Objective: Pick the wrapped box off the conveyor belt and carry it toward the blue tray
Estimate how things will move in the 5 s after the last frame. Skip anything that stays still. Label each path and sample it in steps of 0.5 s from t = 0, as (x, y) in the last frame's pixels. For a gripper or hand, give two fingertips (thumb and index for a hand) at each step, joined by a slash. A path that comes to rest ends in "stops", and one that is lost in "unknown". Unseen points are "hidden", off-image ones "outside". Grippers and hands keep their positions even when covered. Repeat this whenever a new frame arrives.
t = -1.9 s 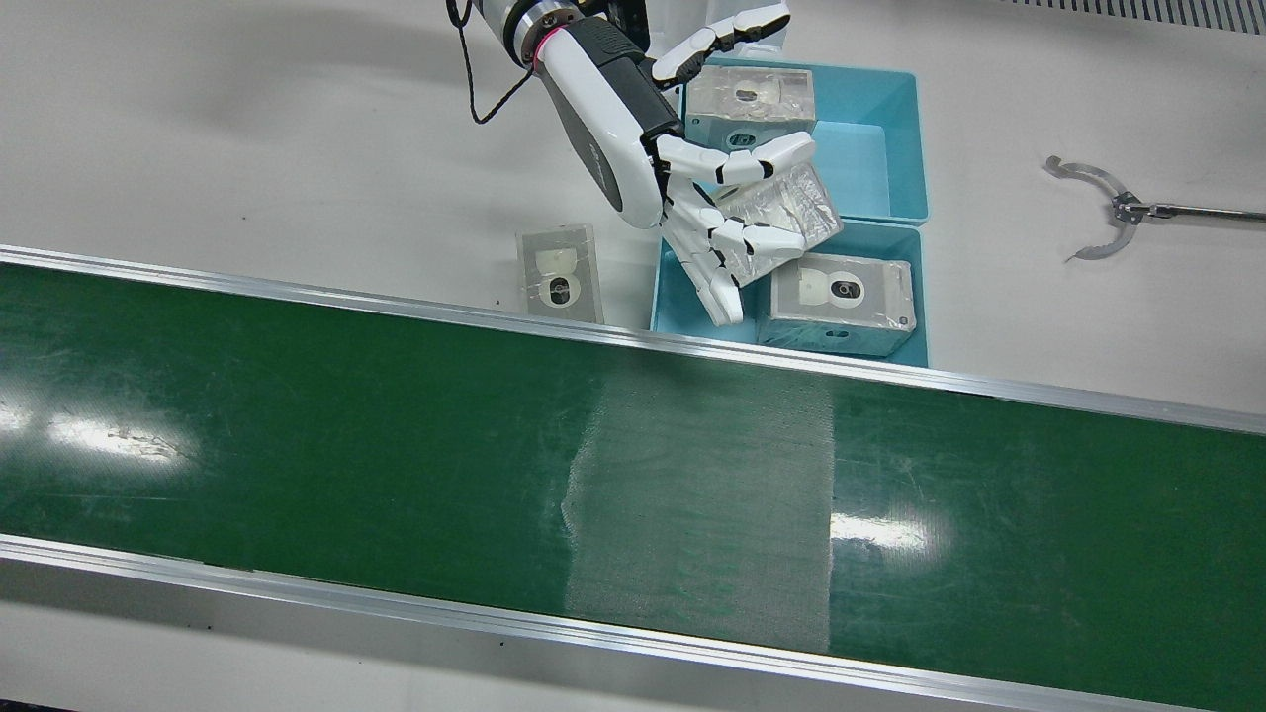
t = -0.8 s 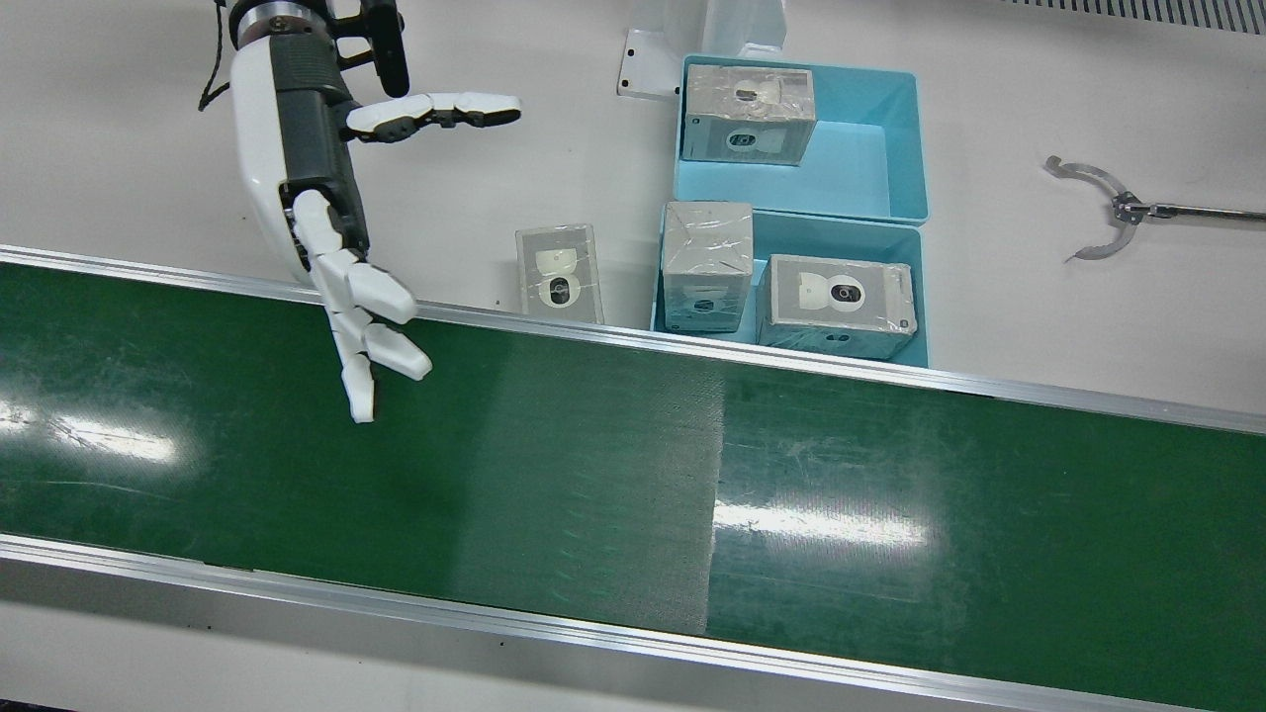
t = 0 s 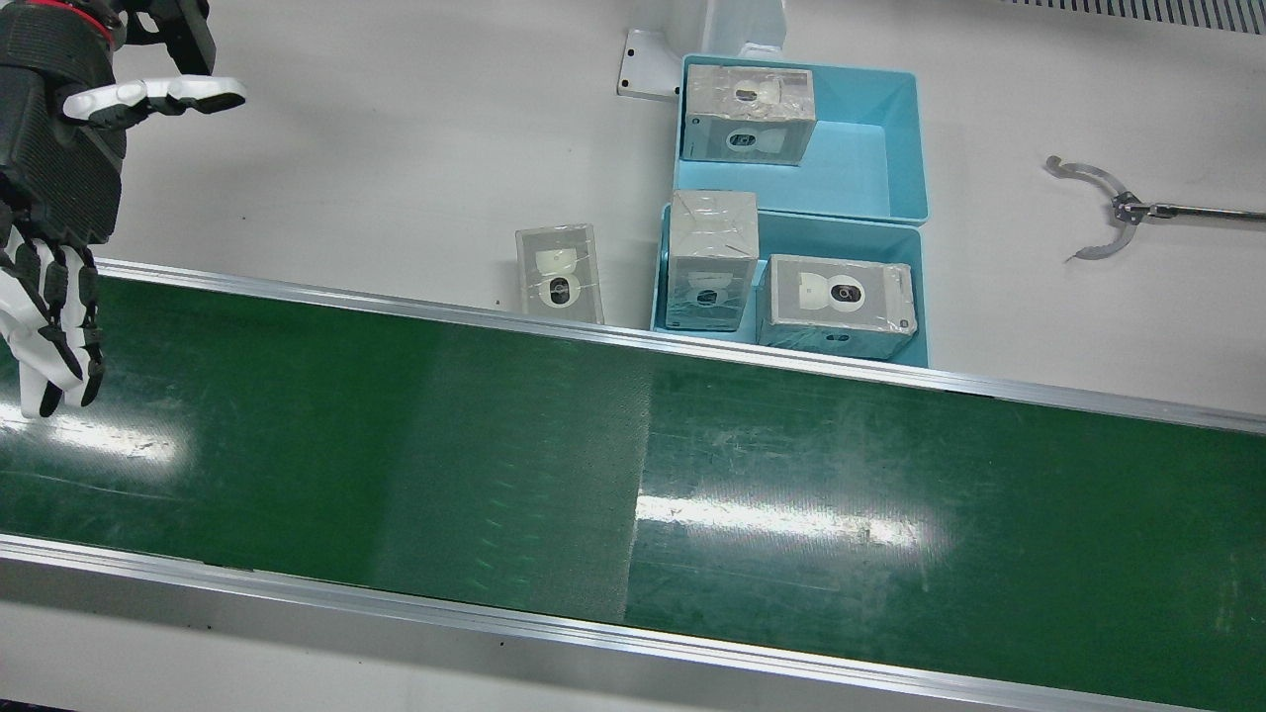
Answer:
wrapped white box: hidden hidden hidden (1246, 565) (1225, 557) (1203, 550) (1174, 541) (1137, 533) (1084, 525) (1029, 518) (977, 511)
white and black robot hand: (245, 95)/(81, 376) (286, 102)/(133, 353) (326, 110)/(185, 331) (348, 113)/(210, 318) (337, 107)/(190, 323) (326, 102)/(170, 328) (333, 122)/(169, 360) (358, 168)/(184, 417) (351, 177)/(183, 425) (340, 183)/(180, 426) (338, 196)/(183, 437)

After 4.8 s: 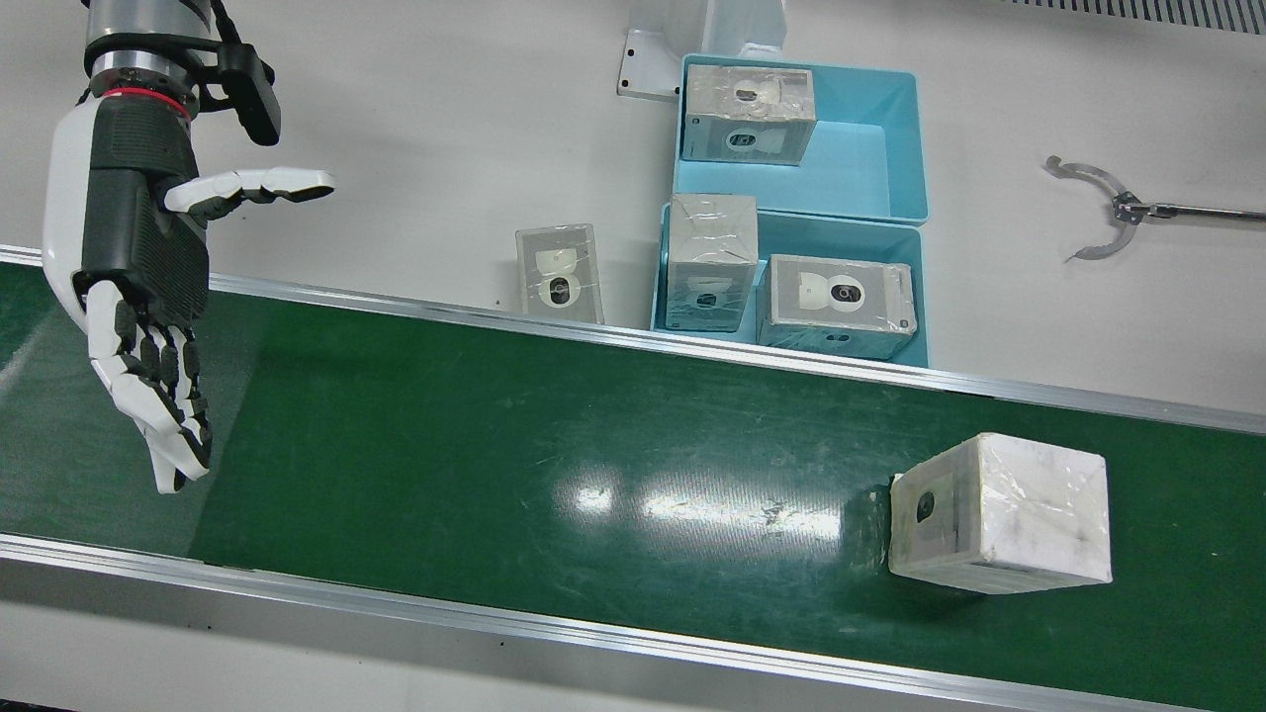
wrapped grey box: (710, 263) (710, 263) (740, 250) (818, 217) (868, 196) hidden hidden hidden hidden hidden hidden
wrapped white box: (999, 514) (953, 507) (905, 500) (855, 493) (805, 486) (755, 478) (704, 470) (650, 463) (597, 455) (543, 448) (492, 441)
white and black robot hand: (334, 186)/(178, 427) (343, 207)/(188, 449) (347, 224)/(195, 468) (344, 236)/(196, 480) (347, 249)/(201, 488) (359, 264)/(209, 486) (373, 278)/(220, 486) (396, 291)/(255, 502) (420, 303)/(290, 517) (443, 313)/(324, 527) (462, 323)/(357, 529)
metal reacher claw: (1050, 162)/(1070, 257) (1069, 160)/(1093, 253) (1043, 155)/(1066, 244) (946, 145)/(956, 226) (900, 140)/(908, 222) (952, 143)/(975, 245) (997, 146)/(1035, 265) outside outside outside (1038, 155)/(1046, 243)

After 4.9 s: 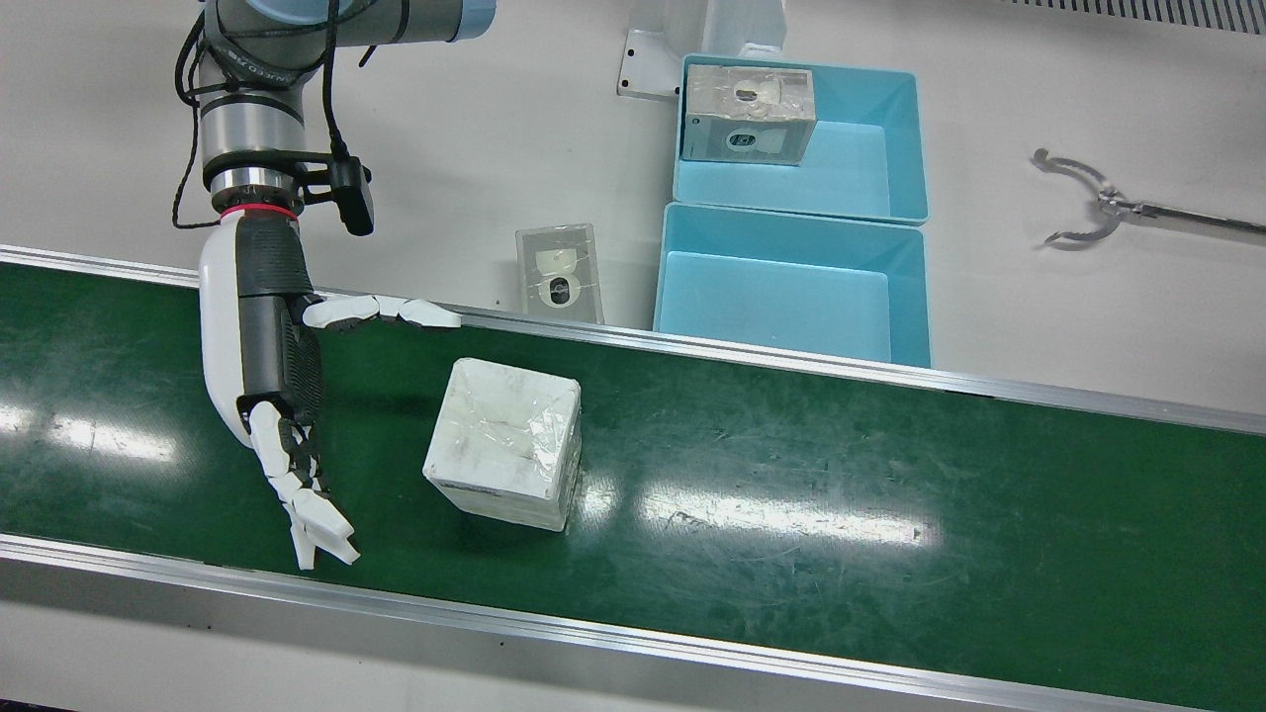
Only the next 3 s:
wrapped white box: (504, 443) (458, 437) (425, 421) (455, 364) (531, 317) (644, 278) (757, 239)
white and black robot hand: (461, 320)/(350, 532) (464, 329)/(375, 522) (469, 325)/(398, 500) (481, 260)/(411, 421) (547, 193)/(494, 348) (656, 122)/(632, 280) (765, 52)/(771, 212)

